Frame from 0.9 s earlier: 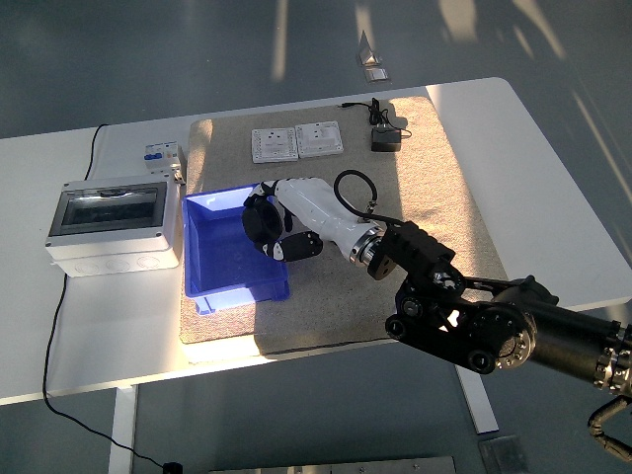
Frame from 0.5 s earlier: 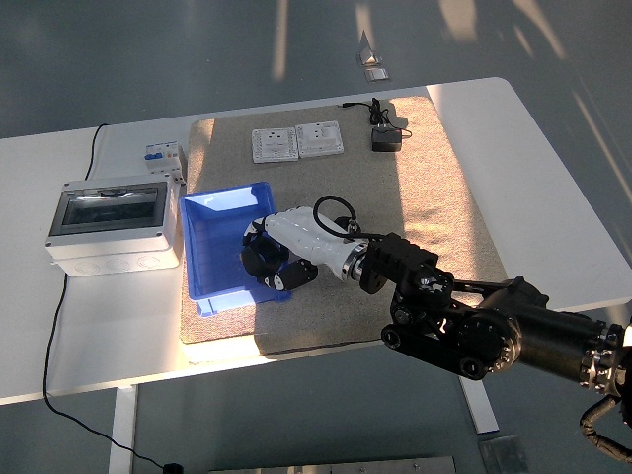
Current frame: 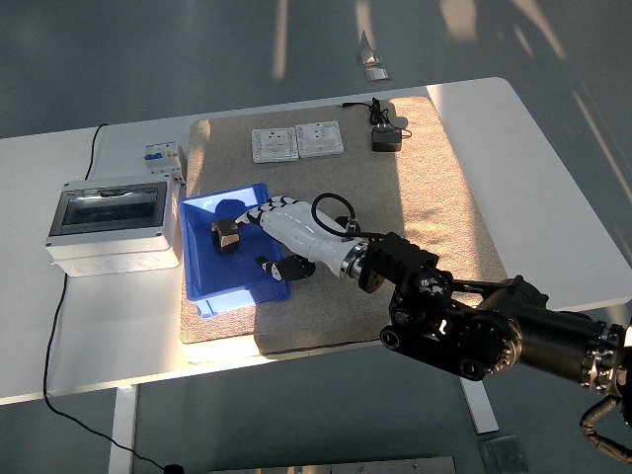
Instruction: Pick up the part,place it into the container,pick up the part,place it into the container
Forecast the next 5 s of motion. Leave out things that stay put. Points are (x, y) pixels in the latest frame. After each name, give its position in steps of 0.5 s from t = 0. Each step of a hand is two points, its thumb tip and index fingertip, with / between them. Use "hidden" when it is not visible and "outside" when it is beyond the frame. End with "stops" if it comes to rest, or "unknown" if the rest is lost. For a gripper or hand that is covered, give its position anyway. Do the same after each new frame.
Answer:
large black hex nut: (225, 236) (209, 229) stops
small black hex nut: (344, 231) (344, 231) (344, 231) (344, 231) (343, 232) (348, 232) (297, 202) (246, 226) (254, 236) (248, 227) (241, 219)
white and black five-fingered robot hand: (257, 260)/(235, 222) (322, 242)/(318, 198) (331, 239)/(339, 194) (327, 245)/(337, 199) (327, 254)/(331, 205) (343, 246)/(341, 216) (292, 218)/(296, 190) (244, 244)/(243, 215) (253, 250)/(234, 200) (334, 207)/(331, 155) (466, 191)/(476, 163)

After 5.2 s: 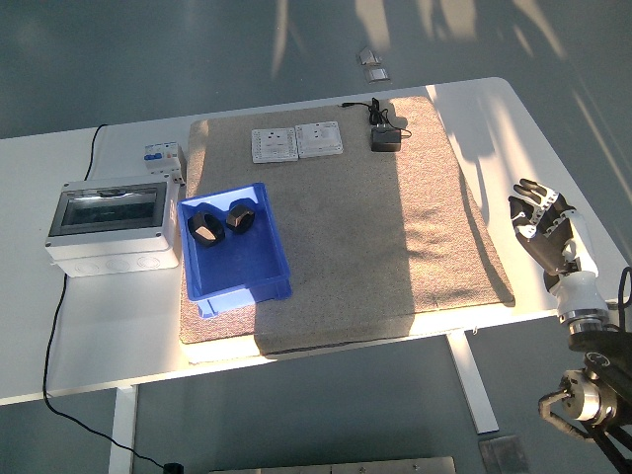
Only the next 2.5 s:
white and black five-fingered robot hand: (511, 199)/(520, 182) (610, 192)/(561, 193) (612, 189)/(562, 194) (609, 180)/(561, 190) (625, 165)/(583, 183) (630, 158)/(595, 187)

